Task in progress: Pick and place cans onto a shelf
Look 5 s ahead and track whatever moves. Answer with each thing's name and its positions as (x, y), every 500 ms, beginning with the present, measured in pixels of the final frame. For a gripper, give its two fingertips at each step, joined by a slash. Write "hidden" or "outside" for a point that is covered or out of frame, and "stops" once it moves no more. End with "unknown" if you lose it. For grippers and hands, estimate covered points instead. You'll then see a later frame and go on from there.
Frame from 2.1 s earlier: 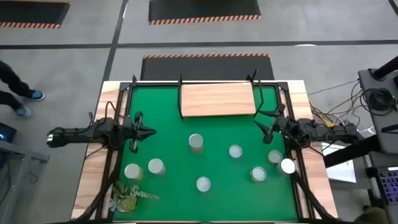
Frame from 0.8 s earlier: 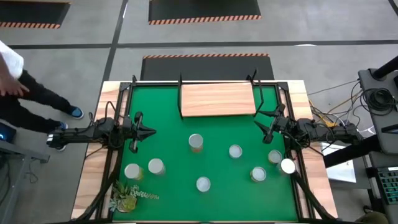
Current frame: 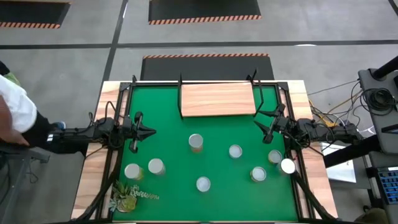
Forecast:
robot's left gripper: (156, 132)/(156, 132) (156, 132)/(156, 132) (156, 132)/(156, 132) (156, 132)/(156, 132) (156, 132)/(156, 132) (156, 132)/(156, 132) (156, 132)/(156, 132) (156, 132)/(156, 132) (148, 125)/(148, 125) (136, 116)/(136, 116) (171, 120)/(171, 120)
robot's right gripper: (254, 121)/(258, 113) (254, 121)/(258, 113) (254, 121)/(258, 113) (254, 121)/(258, 113) (254, 121)/(258, 113) (254, 121)/(258, 113) (254, 121)/(258, 113) (254, 121)/(258, 113) (257, 118)/(259, 111) (261, 114)/(263, 107) (264, 109)/(267, 102)

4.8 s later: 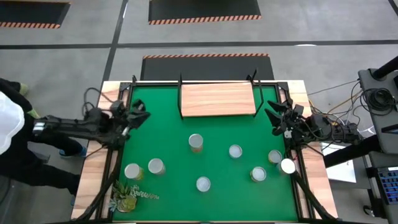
robot's left gripper: (152, 115)/(152, 115) (182, 135)/(182, 135) (194, 154)/(194, 154) (195, 136)/(198, 147) (194, 136)/(197, 149) (195, 134)/(198, 147) (195, 135)/(198, 148) (198, 134)/(201, 147) (197, 132)/(200, 147) (195, 134)/(198, 149) (196, 136)/(200, 147)

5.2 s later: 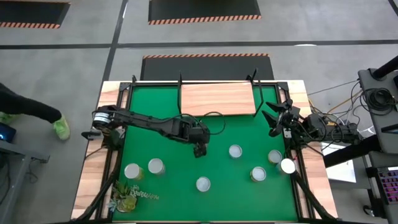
robot's left gripper: (199, 132)/(204, 144) (198, 92)/(208, 101) (196, 85)/(205, 93) (195, 85)/(204, 93) (194, 84)/(204, 94) (195, 84)/(202, 95) (197, 89)/(198, 90) (195, 92)/(195, 92) (190, 92)/(190, 92) (191, 90)/(191, 90) (197, 131)/(197, 131)

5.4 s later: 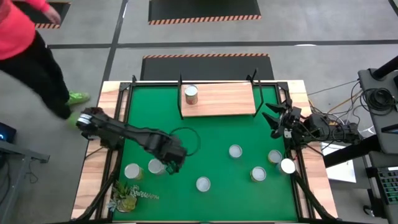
blue-labelled can with silver lid: (157, 167) hidden hidden hidden hidden (192, 142) (203, 116) (200, 110) (195, 111) (197, 114) (199, 135)
robot's left gripper: (168, 157)/(168, 157) (153, 164)/(158, 167) (148, 162)/(162, 168) (149, 162)/(163, 168) (152, 164)/(164, 169) (178, 143)/(190, 150) (193, 108)/(204, 115) (196, 107)/(206, 114) (193, 105)/(204, 112) (193, 103)/(204, 110) (193, 101)/(204, 108)

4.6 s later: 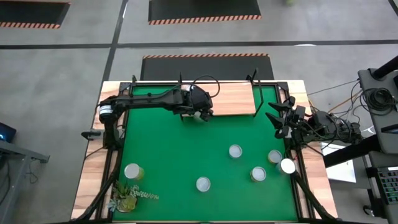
blue-labelled can with silver lid: (198, 114) (200, 140) (200, 145) (200, 146) (200, 146) (200, 146) (201, 148) (201, 151) (197, 156) stops
robot's left gripper: (193, 103)/(204, 110) (194, 104)/(205, 112) (191, 136)/(193, 151) (190, 143)/(190, 155) (188, 154)/(188, 156) (195, 161)/(195, 161) (196, 155)/(196, 155) (201, 144)/(201, 144) (198, 144)/(198, 144) (187, 163)/(187, 163) (192, 161)/(192, 161)
robot's right gripper: (264, 113)/(266, 105) (264, 113)/(266, 105) (259, 119)/(261, 110) (233, 128)/(234, 122) (214, 130)/(214, 130) (203, 130)/(203, 130) (203, 133)/(203, 133) (203, 143)/(203, 143) (207, 142)/(207, 142) (209, 151)/(209, 151) (206, 162)/(205, 152)

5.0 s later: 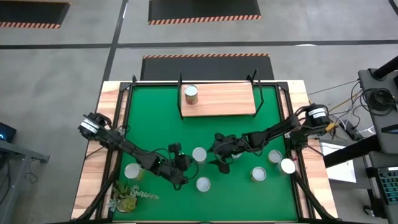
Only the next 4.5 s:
blue-labelled can with silver lid: (199, 156) (197, 154) (197, 153) (197, 152) (197, 150) (195, 149) (193, 150) (194, 150) (197, 150) (198, 151)
robot's left gripper: (192, 161)/(192, 161) (193, 162)/(193, 162) (189, 153)/(189, 153) (192, 158)/(192, 158) (190, 157)/(190, 157) (191, 151)/(191, 151) (191, 151)/(191, 151) (190, 151)/(190, 151) (193, 152)/(193, 152) (194, 151)/(194, 151)
robot's right gripper: (206, 162)/(205, 152) (206, 147)/(207, 137) (208, 157)/(208, 149) (204, 151)/(206, 141) (207, 155)/(207, 145) (201, 157)/(200, 143) (199, 154)/(198, 145) (200, 155)/(199, 146) (201, 158)/(199, 144) (200, 159)/(198, 148)

